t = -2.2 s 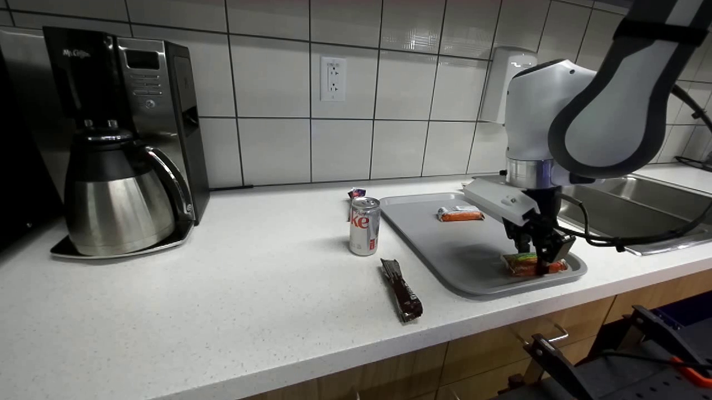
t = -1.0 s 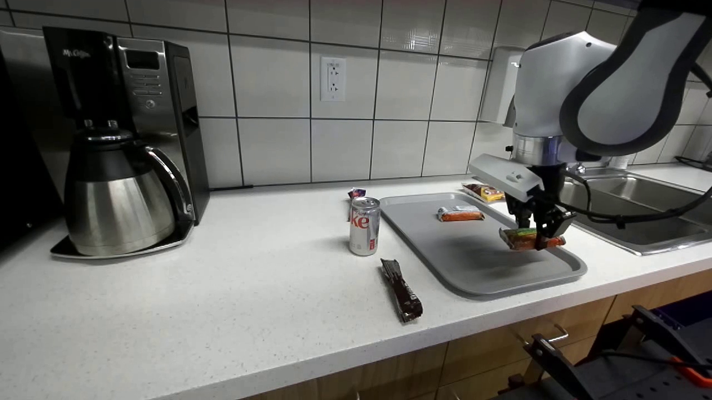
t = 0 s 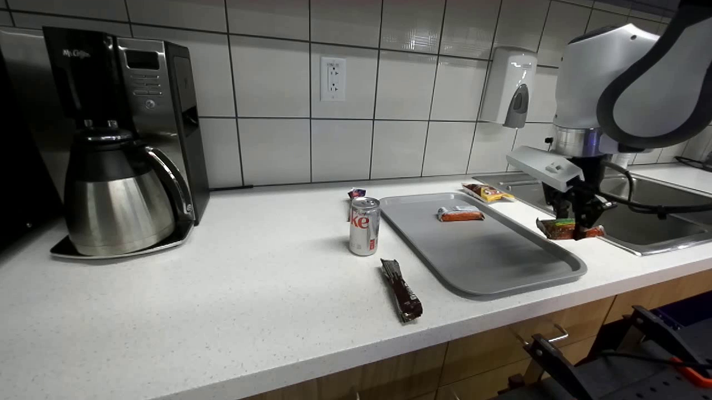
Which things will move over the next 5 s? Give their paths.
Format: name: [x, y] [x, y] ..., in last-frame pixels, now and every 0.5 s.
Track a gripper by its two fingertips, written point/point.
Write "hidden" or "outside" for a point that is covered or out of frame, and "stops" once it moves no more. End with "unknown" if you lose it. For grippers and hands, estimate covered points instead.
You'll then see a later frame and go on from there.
green and orange snack bar: [570, 229] [596, 228] [605, 230] [614, 233] [610, 241] [605, 248] stops
gripper: [578, 237]/[561, 227] [603, 236]/[585, 226] [624, 235]/[604, 225] [621, 240]/[602, 231] [615, 248]/[597, 239] [621, 250]/[588, 233] [619, 243]/[580, 224] [600, 233]/[562, 215] [573, 222]/[537, 205] [554, 217]/[521, 200] [530, 212]/[501, 194]

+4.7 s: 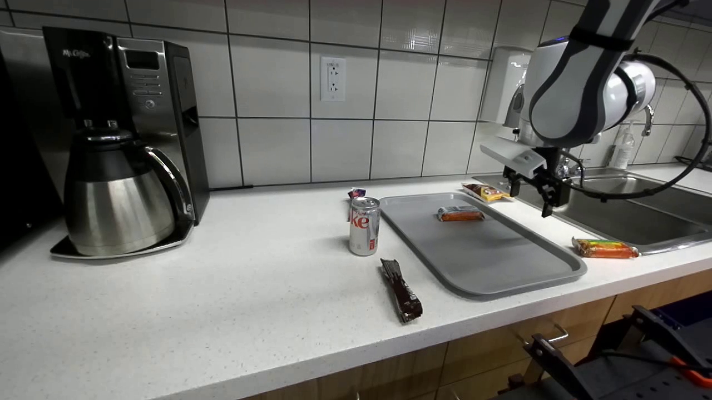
silver and orange snack bar: [461, 213] [461, 213] [461, 213] [461, 213] [461, 213] [461, 213] [461, 213] [459, 212] [458, 206] [463, 198] [483, 197]
gripper: [546, 215]/[514, 197] [523, 213]/[496, 194] [505, 215]/[481, 197] [488, 217]/[467, 198] [474, 219]/[456, 200] [468, 220]/[452, 202] [467, 222]/[455, 208] [462, 218]/[456, 210] [461, 213]/[454, 204] [467, 206]/[461, 197] [486, 204]/[479, 196]

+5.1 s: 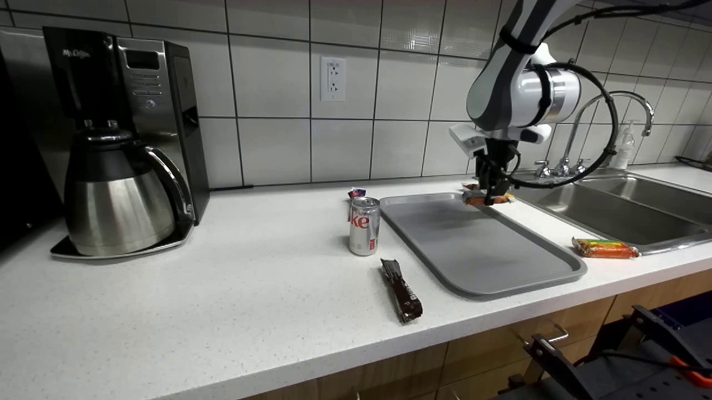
silver and orange snack bar: [486, 197] [512, 199] [537, 201] [547, 206] [556, 211] [560, 217] [557, 222] stops
gripper: [489, 205]/[482, 196] [515, 204]/[507, 196] [541, 208]/[532, 199] [559, 210]/[549, 202] [564, 217]/[554, 209] [567, 223]/[556, 215] [567, 227]/[555, 218] [573, 227]/[549, 209] [569, 221]/[544, 204] [568, 214]/[538, 197] [564, 209]/[529, 193]

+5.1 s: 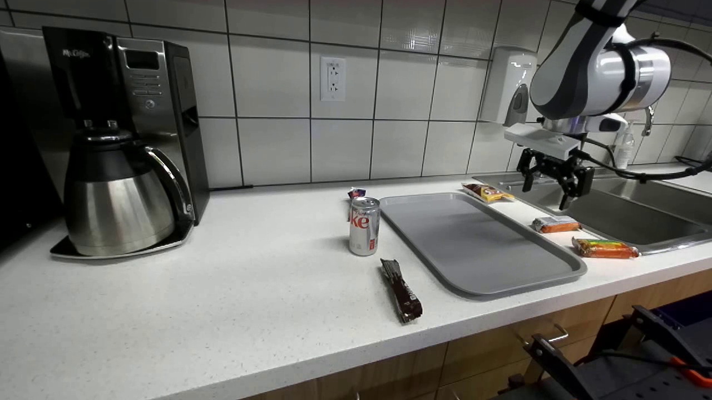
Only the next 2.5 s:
gripper: [563, 208]/[527, 192] [556, 201]/[515, 187] [554, 190]/[507, 178] [556, 180]/[505, 168] [562, 167]/[508, 156] [570, 157]/[515, 145]

